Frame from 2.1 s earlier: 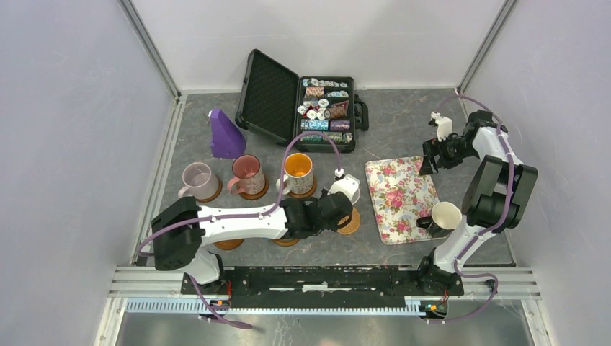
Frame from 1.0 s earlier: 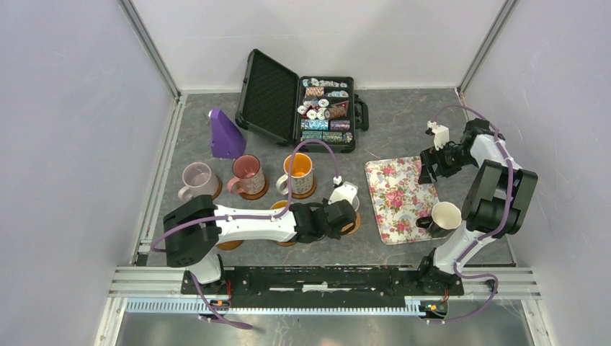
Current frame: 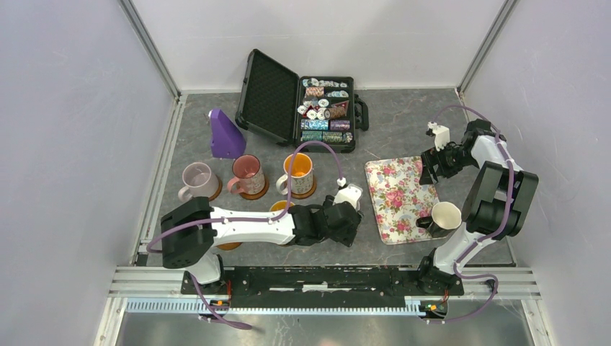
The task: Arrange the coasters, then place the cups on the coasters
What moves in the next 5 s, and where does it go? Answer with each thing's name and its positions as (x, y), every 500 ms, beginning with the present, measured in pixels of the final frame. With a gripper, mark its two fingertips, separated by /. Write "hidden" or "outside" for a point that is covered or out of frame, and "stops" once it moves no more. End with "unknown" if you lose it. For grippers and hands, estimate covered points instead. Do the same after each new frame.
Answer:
black mug with cream interior: (442, 220) (442, 220) (442, 220) (442, 220) (442, 220) (442, 220) (442, 220) (443, 221) (423, 211) stops
robot's left gripper: (336, 222)/(355, 232) (330, 220)/(350, 231) (330, 224)/(350, 236) (330, 223)/(351, 235) (339, 192)/(356, 218) (401, 198)/(408, 221) (411, 208)/(416, 228) (417, 219)/(418, 223) (397, 212)/(398, 215) (390, 206)/(394, 220) (390, 212)/(394, 224)
robot's right gripper: (420, 182)/(436, 174) (420, 182)/(436, 174) (421, 183)/(436, 175) (421, 184)/(436, 175) (429, 175)/(446, 167) (444, 171)/(462, 165) (450, 176)/(469, 171) (456, 176)/(475, 171) stops

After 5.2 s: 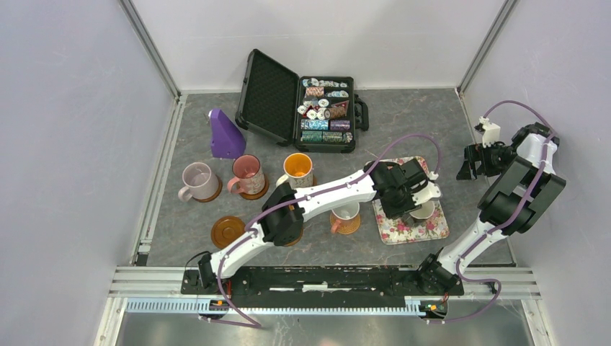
black mug with cream interior: (419, 210) (419, 199) (348, 115) (300, 130) (259, 173) (225, 210) (227, 217) (226, 221) stops
robot's left gripper: (394, 213)/(396, 220) (396, 207)/(398, 210) (351, 128)/(353, 130) (235, 159)/(239, 161) (215, 217)/(218, 219) (207, 225)/(210, 227) (210, 233)/(212, 236) (209, 233)/(212, 235) (206, 236)/(210, 242) (201, 239)/(210, 252) (190, 220)/(203, 242)
robot's right gripper: (457, 177)/(476, 173) (458, 177)/(476, 173) (452, 166)/(472, 162) (440, 150)/(459, 144) (437, 150)/(457, 145) (437, 156)/(456, 150) stops

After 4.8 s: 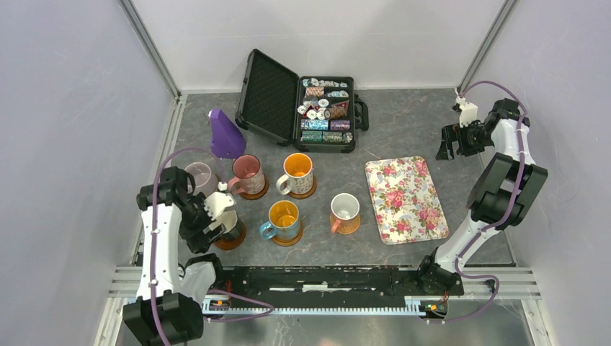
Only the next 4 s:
robot's left gripper: (193, 228)/(206, 250) (188, 187)/(204, 208) (201, 158)/(223, 173) (214, 139)/(237, 152) (219, 133)/(242, 145) (219, 133)/(242, 145) (221, 129)/(243, 141) (212, 111)/(236, 118) (169, 113)/(194, 109)
robot's right gripper: (437, 157)/(457, 152) (435, 157)/(455, 152) (417, 177)/(435, 169) (421, 183)/(434, 177) (430, 182)/(431, 182) (432, 183)/(432, 183) (427, 183)/(438, 184) (427, 169)/(451, 169) (427, 128)/(451, 121)

